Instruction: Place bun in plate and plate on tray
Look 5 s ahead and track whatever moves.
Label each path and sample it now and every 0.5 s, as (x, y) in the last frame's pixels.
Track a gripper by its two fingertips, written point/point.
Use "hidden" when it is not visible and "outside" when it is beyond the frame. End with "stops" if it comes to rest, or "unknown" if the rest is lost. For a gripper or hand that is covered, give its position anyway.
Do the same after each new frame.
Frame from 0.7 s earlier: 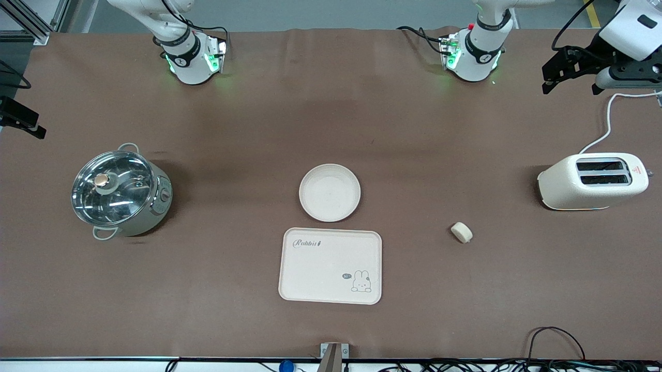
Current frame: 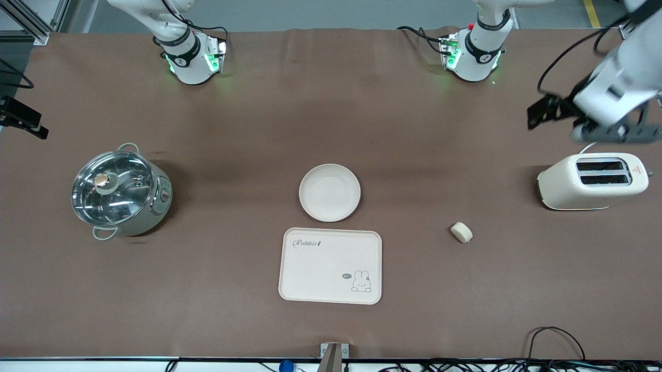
small white bun: (461, 233) (461, 233) (461, 233) (461, 233) (445, 226) (396, 205) (350, 189) (340, 189) (340, 191) (343, 203) (348, 225)
round cream plate: (330, 192) (330, 192) (330, 192) (330, 192) (330, 192) (330, 192) (330, 192) (330, 193) (330, 196) (332, 208) (336, 228)
robot's left gripper: (529, 128)/(571, 128) (487, 200)/(519, 193) (458, 229)/(484, 217) (455, 239)/(474, 229) (448, 232)/(455, 228) (393, 208)/(399, 204) (340, 187)/(346, 182) (333, 197)/(348, 185) (365, 212)/(390, 194) (455, 201)/(491, 191) (561, 139)/(608, 136)
robot's right gripper: (1, 137)/(46, 136) (13, 141)/(57, 138) (122, 184)/(154, 177) (195, 209)/(222, 207) (264, 207)/(289, 207) (280, 195)/(304, 195) (294, 192)/(317, 191) (299, 197)/(306, 196) (302, 196)/(304, 196) (305, 203)/(306, 203) (307, 219)/(308, 219)

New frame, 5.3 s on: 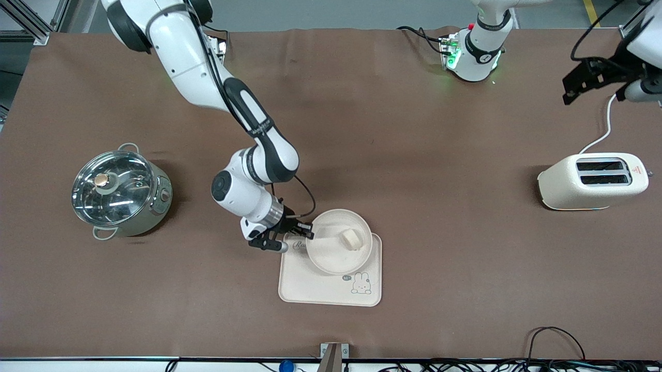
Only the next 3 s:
small white bun: (352, 240) (341, 259) (336, 266) stops
round cream plate: (339, 242) (329, 263) (324, 269) stops
robot's left gripper: (565, 101)/(614, 97) (552, 78)/(599, 76) (550, 87)/(596, 86) stops
robot's right gripper: (310, 238)/(312, 238) (297, 259)/(299, 260) (294, 260)/(306, 263) (278, 252)/(299, 257) (199, 234)/(225, 238) (110, 187)/(146, 188) (25, 143)/(68, 140)

